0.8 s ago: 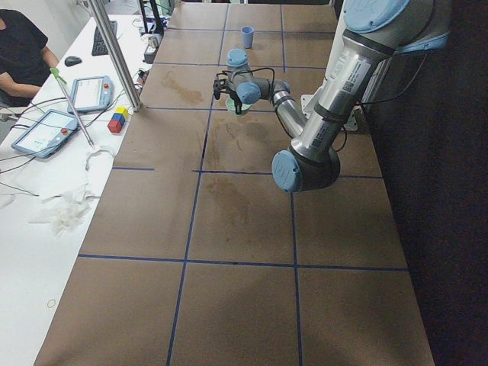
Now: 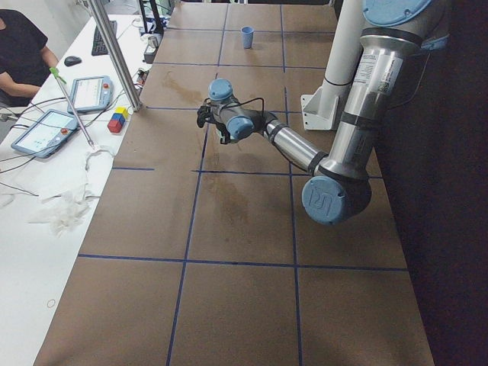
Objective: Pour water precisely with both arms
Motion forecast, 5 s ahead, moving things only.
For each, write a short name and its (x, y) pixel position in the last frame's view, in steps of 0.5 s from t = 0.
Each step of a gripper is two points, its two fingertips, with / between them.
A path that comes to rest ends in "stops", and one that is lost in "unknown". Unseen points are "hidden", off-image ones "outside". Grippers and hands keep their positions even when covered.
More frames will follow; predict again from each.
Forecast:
light green bowl: (228, 133) (228, 159) (228, 186) (228, 206) (229, 213) stops
robot's left gripper: (229, 142)/(229, 142) (227, 172)/(227, 172) (225, 202)/(225, 201) (225, 215)/(225, 214) (227, 222)/(227, 220) (217, 226)/(223, 207) (202, 227)/(211, 203) (203, 246)/(211, 220) (208, 258)/(216, 232) (218, 269)/(223, 241) (218, 263)/(224, 235)
robot's right gripper: (237, 3)/outside (240, 3)/outside outside outside outside outside outside outside outside stops

